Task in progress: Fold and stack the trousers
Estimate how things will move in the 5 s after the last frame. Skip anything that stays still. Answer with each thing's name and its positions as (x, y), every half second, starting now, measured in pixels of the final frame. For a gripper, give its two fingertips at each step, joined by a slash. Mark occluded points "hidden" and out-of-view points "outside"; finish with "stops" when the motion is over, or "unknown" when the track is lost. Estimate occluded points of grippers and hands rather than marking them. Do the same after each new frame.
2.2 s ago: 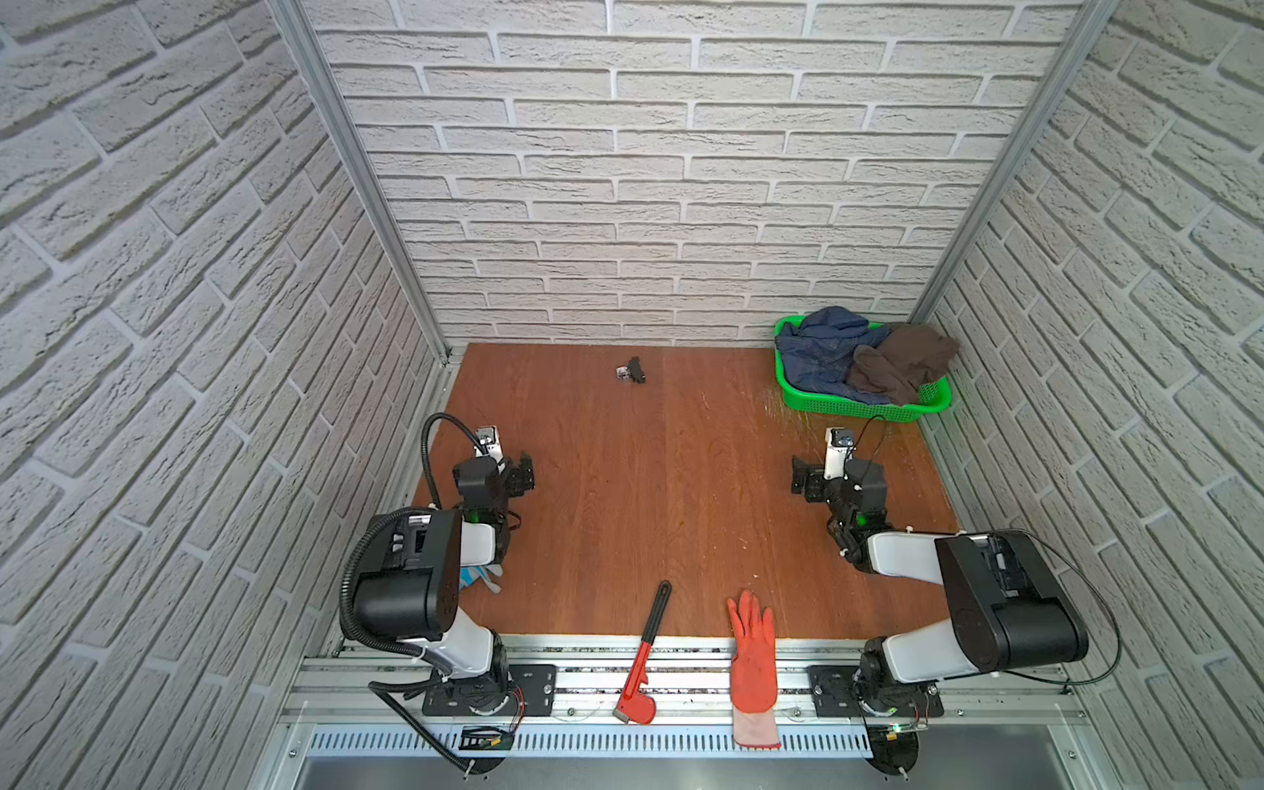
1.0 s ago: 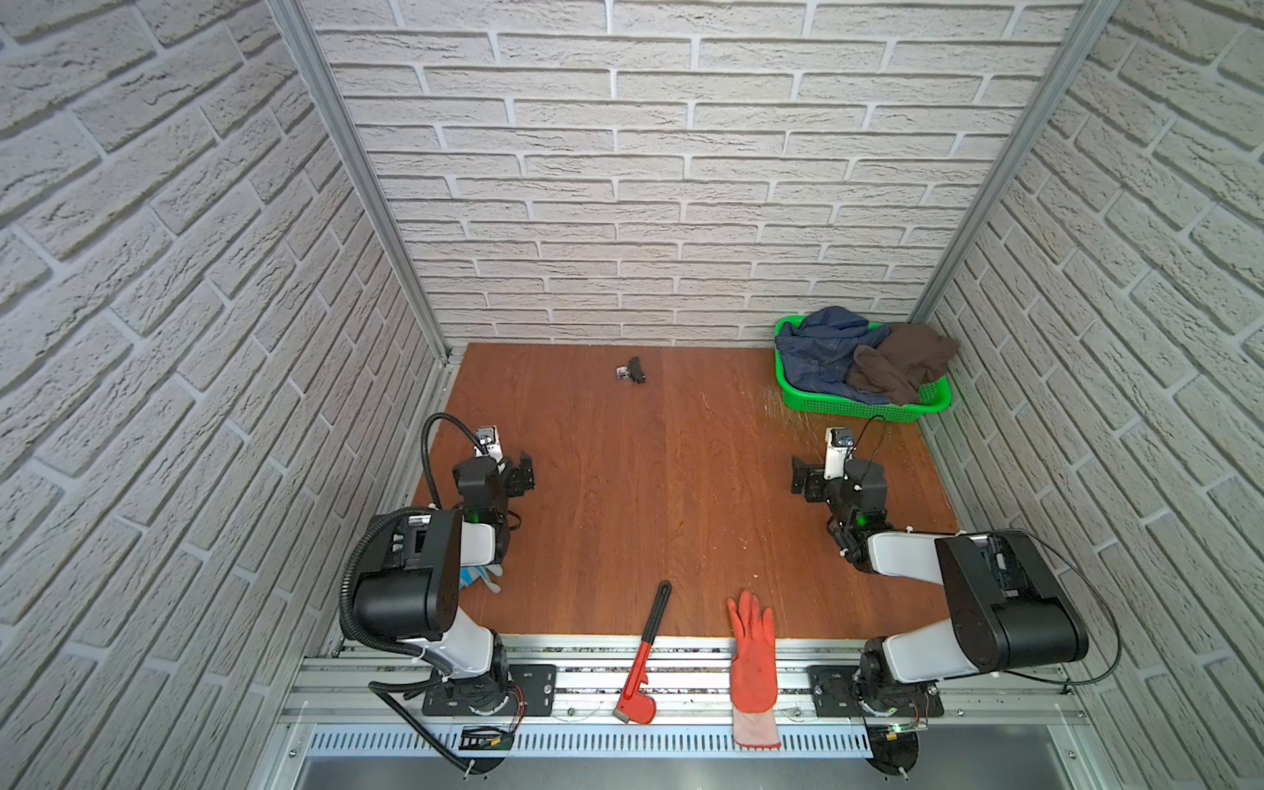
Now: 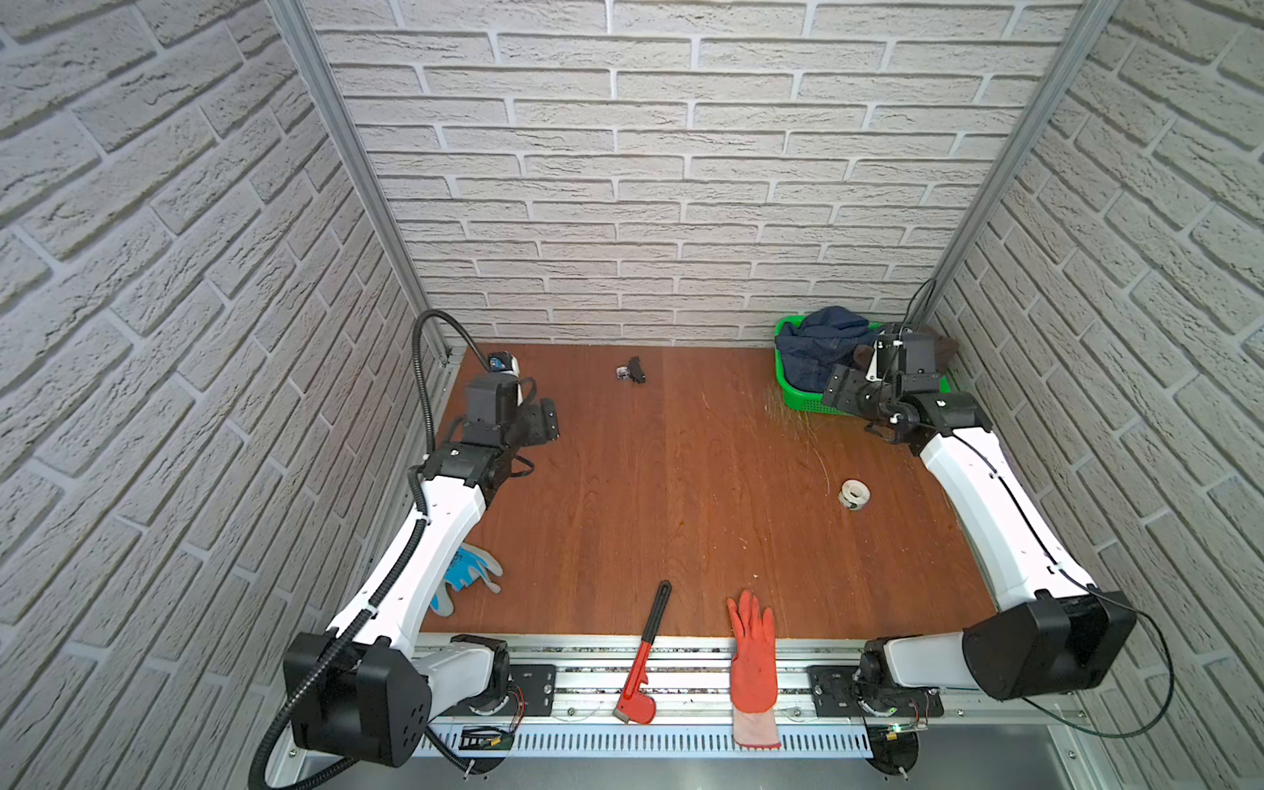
brown trousers: (901, 363) (901, 363) (901, 363) (901, 363) (901, 363) (901, 363) (901, 363) (899, 366) (889, 365) (872, 370) (853, 381)
green plastic basket: (861, 373) (861, 373) (861, 373) (861, 373) (861, 373) (861, 373) (861, 373) (861, 373) (860, 373) (846, 381) (824, 395)
navy blue trousers: (828, 352) (828, 352) (828, 352) (828, 352) (828, 352) (828, 352) (828, 352) (828, 352) (826, 352) (814, 357) (796, 367)
left gripper: (553, 403)/(557, 433) (594, 431)/(594, 460) (606, 423)/(606, 452) (618, 421)/(618, 448) (621, 419)/(621, 448) (624, 419)/(624, 448) (625, 420)/(625, 448) (627, 418)/(627, 446) stops
right gripper: (835, 367)/(826, 399) (822, 355)/(816, 379) (816, 342)/(810, 363) (831, 332)/(828, 354) (825, 339)/(824, 362) (843, 333)/(839, 356) (864, 338)/(863, 361) (873, 350)/(875, 365) (880, 340)/(880, 350) (869, 335)/(869, 345) (845, 344)/(845, 354)

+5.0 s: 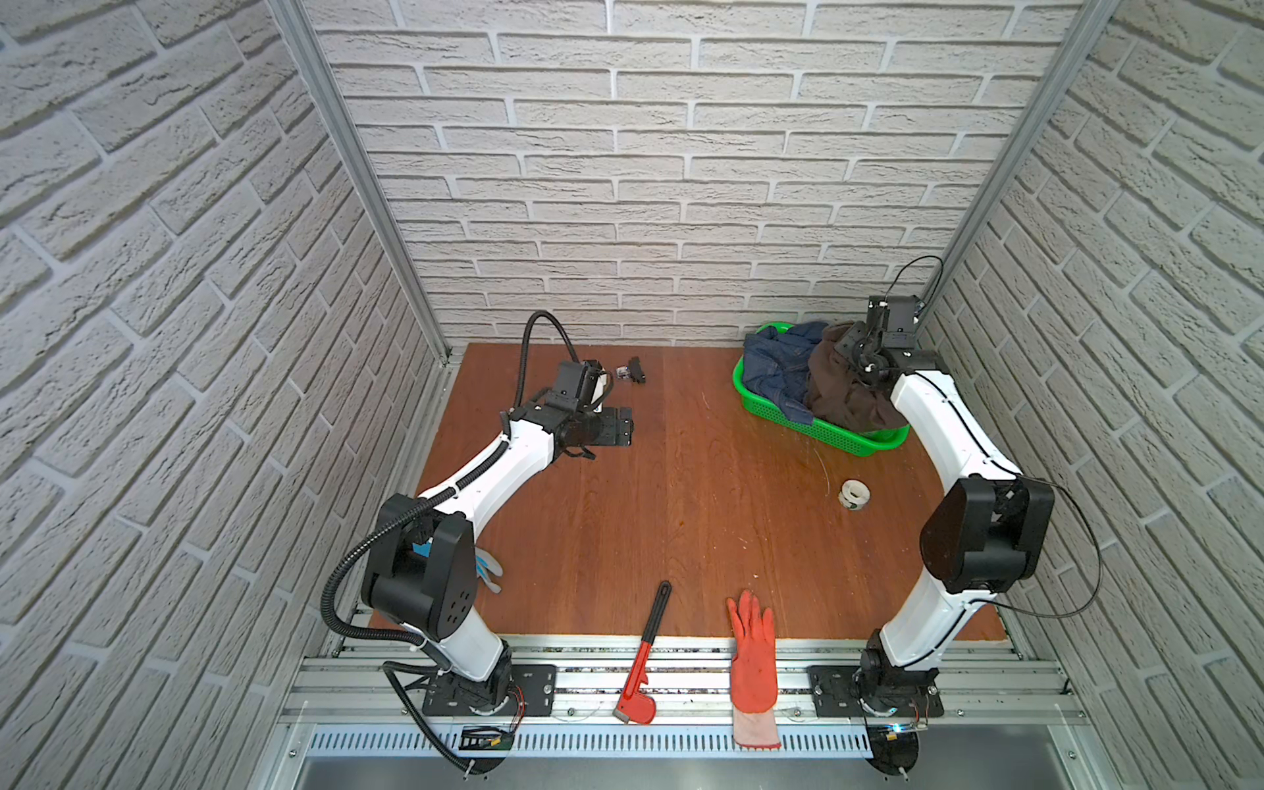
brown trousers: (853, 381) (861, 344) (849, 217) (752, 345) (654, 472) (654, 472) (654, 472) (652, 456) (705, 486) stops
left gripper: (632, 413)/(632, 440) (640, 411)/(640, 438) (654, 409)/(652, 438) (612, 417)/(614, 451) (571, 425)/(577, 464) (598, 452)/(602, 486) (575, 464)/(583, 494) (581, 466)/(587, 498) (594, 464)/(600, 494) (616, 462)/(622, 492) (563, 462)/(573, 494)
right gripper: (845, 344)/(845, 354) (849, 308)/(849, 320) (855, 203)/(853, 217) (785, 293)/(784, 318) (715, 383)/(715, 419) (717, 434)/(717, 468) (640, 484)/(648, 506) (673, 442)/(677, 454) (776, 466)/(778, 492) (697, 466)/(707, 496) (612, 468)/(628, 492)

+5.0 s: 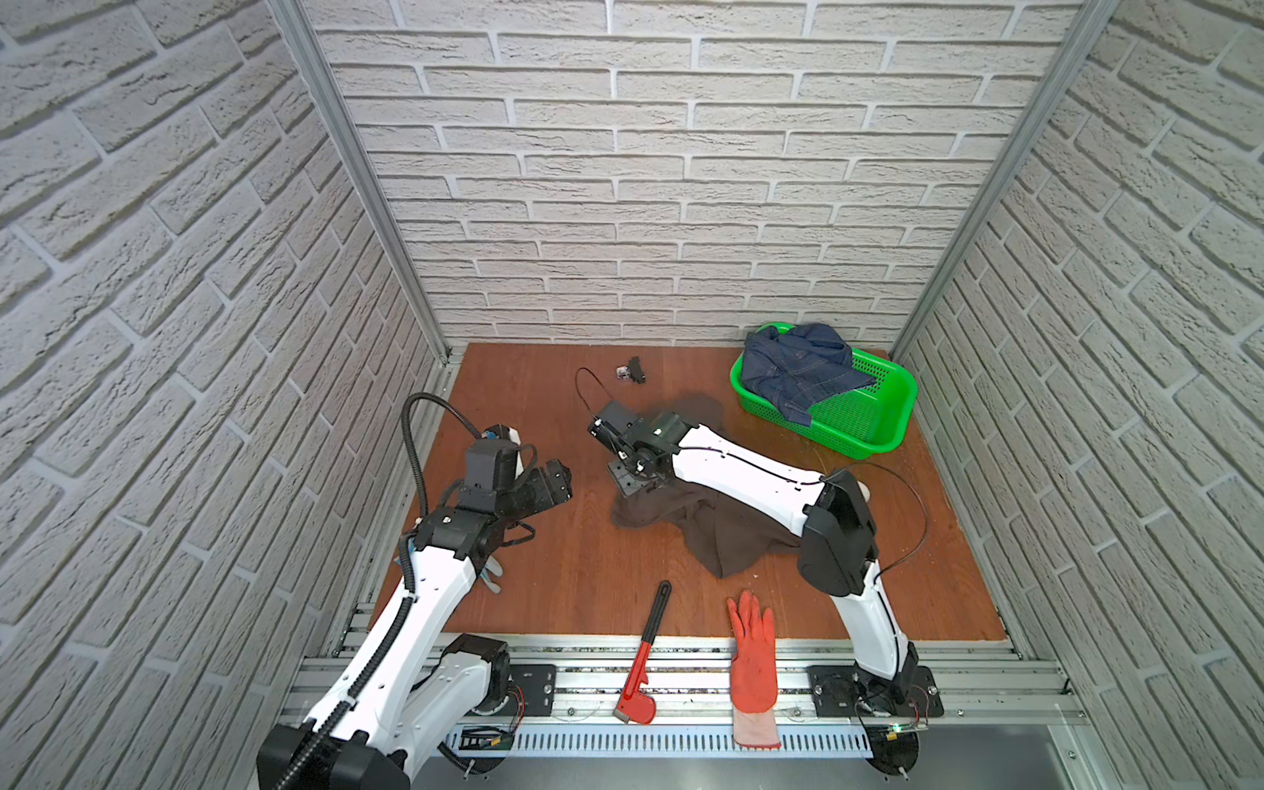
brown trousers: (709, 490) (709, 490) (709, 488) (709, 489) (709, 490) (709, 490) (697, 487) (702, 474) (721, 457) (737, 444) (748, 439)
left gripper: (563, 462)/(573, 494) (561, 472)/(571, 504) (580, 476)/(590, 506) (577, 475)/(588, 505) (568, 475)/(580, 505) (567, 480)/(579, 510) (596, 492)/(604, 519) (638, 493)/(642, 513) (658, 468)/(661, 490) (674, 442)/(674, 467) (707, 447)/(707, 460)
right gripper: (612, 468)/(628, 492) (602, 466)/(622, 486) (631, 439)/(643, 452) (626, 448)/(640, 465) (612, 463)/(630, 484) (606, 461)/(621, 475) (638, 436)/(647, 444) (695, 404)/(702, 414) (743, 381)/(747, 394) (776, 364)/(778, 378) (794, 365)/(796, 379)

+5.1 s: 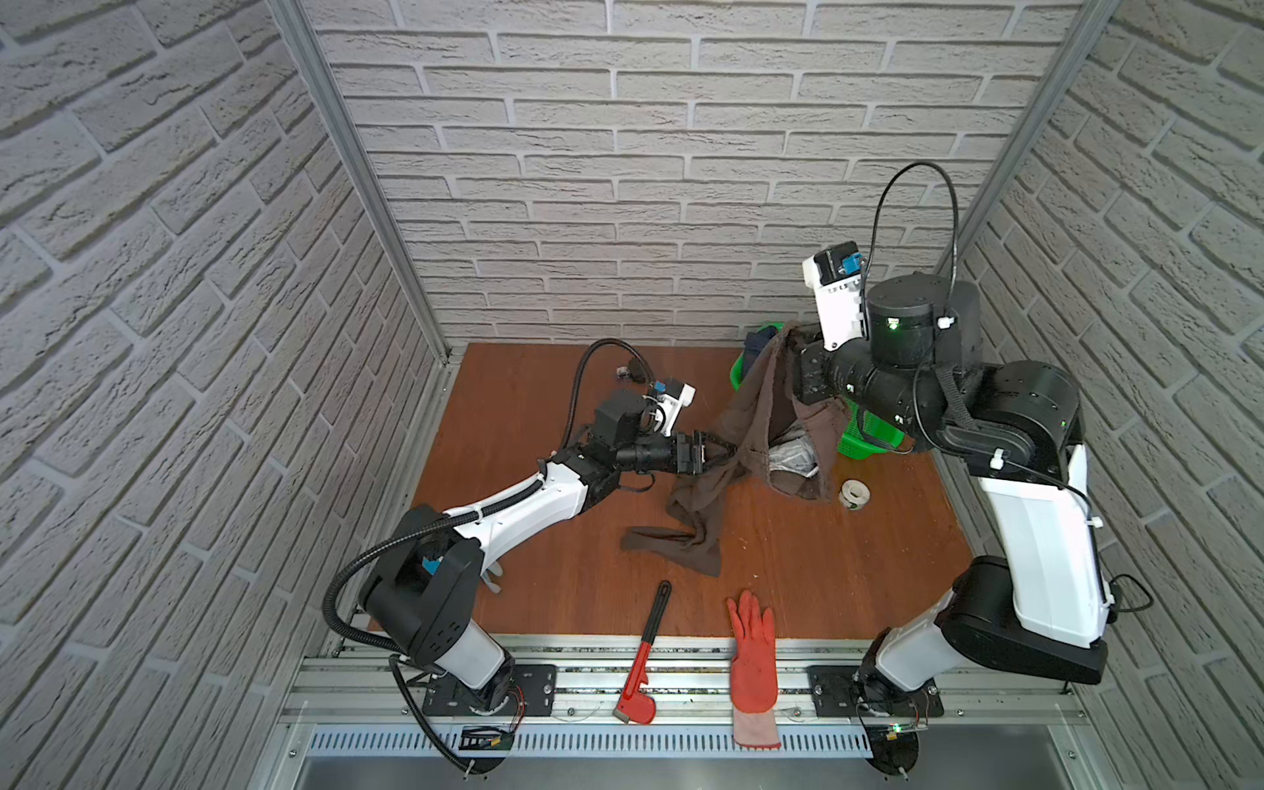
brown trousers: (751, 438) (695, 433) (658, 454) (647, 484) (646, 494) (646, 494) (646, 494) (649, 492) (658, 489) (668, 486) (681, 493)
left gripper: (713, 448)/(713, 458) (613, 416)/(613, 427) (579, 428)/(579, 440) (585, 435)/(584, 459) (578, 442)/(579, 475) (575, 482)/(579, 514) (571, 498)/(575, 518) (567, 499)/(571, 510) (563, 486)/(567, 497) (559, 474)/(563, 484) (510, 466)/(513, 478)
right gripper: (798, 365)/(800, 379) (809, 387)/(810, 400) (800, 406)/(801, 418) (783, 409)/(786, 434) (785, 433)/(787, 469) (781, 515)/(776, 547) (765, 539)/(762, 559) (767, 532)/(765, 543) (799, 498)/(797, 510) (831, 464)/(829, 476) (886, 466)/(884, 480)

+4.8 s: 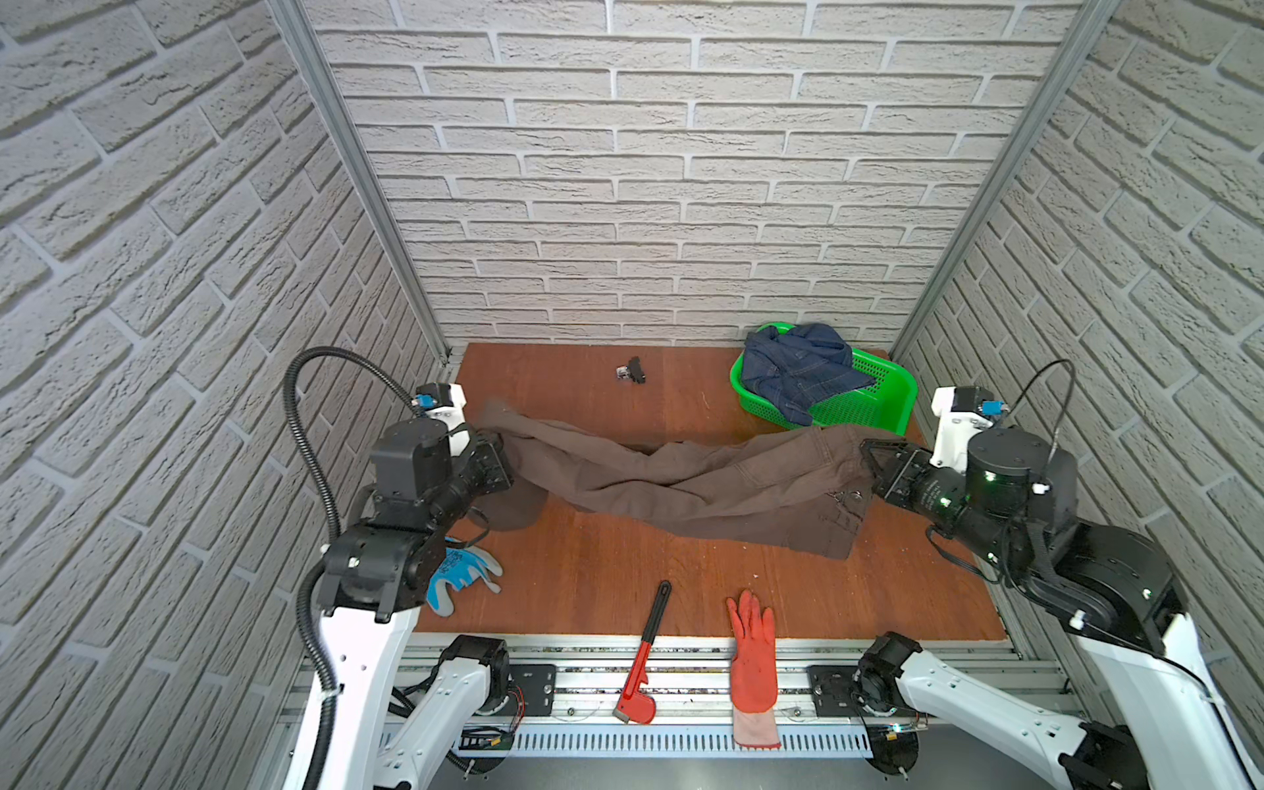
brown trousers: (681, 480) (681, 512) (668, 533) (668, 533) (667, 531) (666, 522) (667, 517) stops
left gripper: (506, 456)/(510, 468) (517, 482)/(519, 494) (531, 488)/(533, 500) (538, 474)/(544, 504) (535, 493)/(541, 513) (519, 466)/(523, 477) (515, 453)/(519, 464) (519, 413)/(523, 421) (532, 448)/(538, 462) (555, 510)/(563, 531) (555, 512)/(559, 529)
right gripper: (869, 458)/(867, 472) (910, 478)/(909, 492) (863, 488)/(861, 500) (854, 481)/(852, 493) (854, 478)/(852, 490) (861, 473)/(858, 484) (848, 447)/(845, 457) (828, 413)/(824, 423) (823, 428)/(817, 453) (841, 494)/(833, 522) (836, 505)/(829, 524)

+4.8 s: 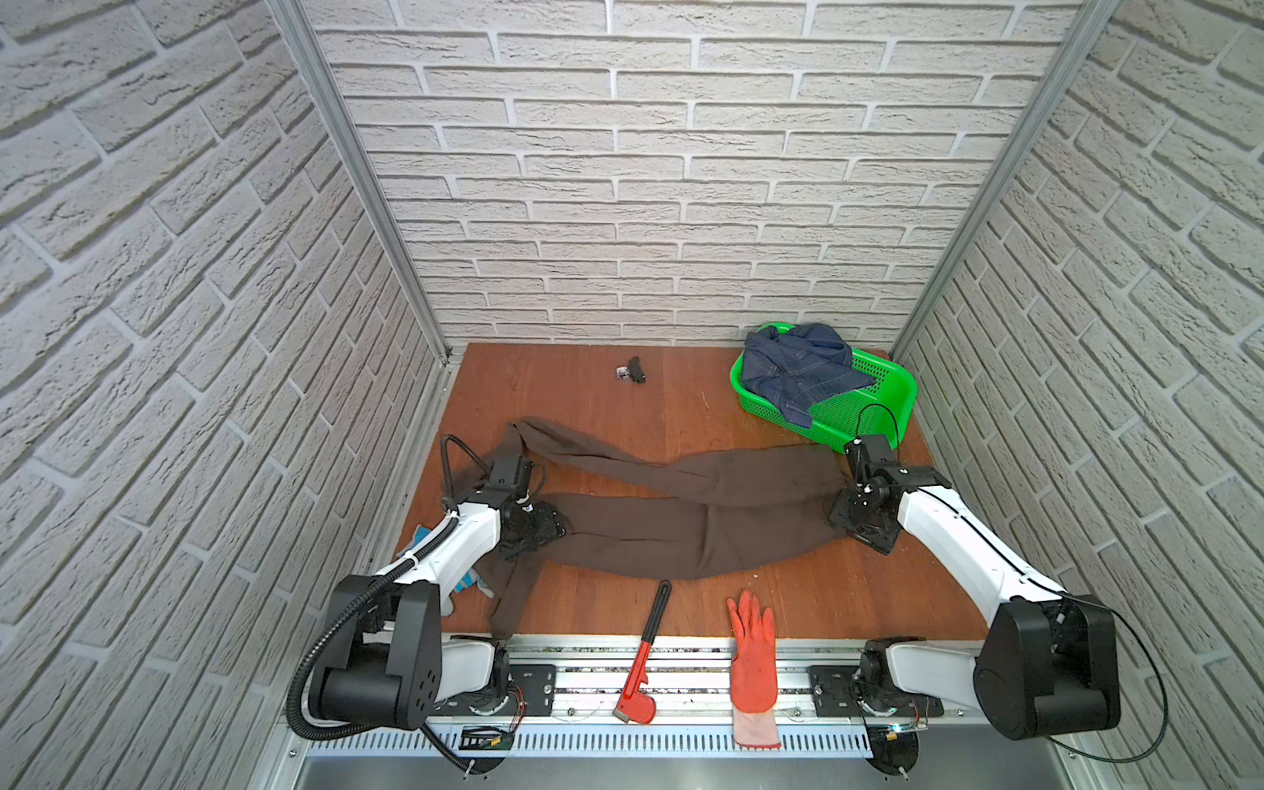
white tape roll: hidden hidden (867, 513) (891, 531) (891, 531) (891, 531) hidden hidden (891, 531) stops
left gripper: (557, 512)/(563, 533) (551, 513)/(553, 523) (541, 484)/(545, 494) (561, 431)/(565, 440) (531, 419)/(537, 448) (545, 496)/(553, 523) (573, 519)/(581, 543) (526, 492)/(532, 510) (479, 465)/(484, 477) (462, 454)/(466, 464) (464, 454)/(468, 464)
right gripper: (837, 498)/(829, 523) (833, 515)/(829, 525) (861, 496)/(857, 506) (831, 452)/(828, 462) (861, 440)/(849, 470) (873, 480)/(859, 512) (869, 496)/(855, 525) (867, 521)/(854, 550) (864, 547)/(852, 575) (847, 569)/(836, 593) (829, 572)/(822, 590)

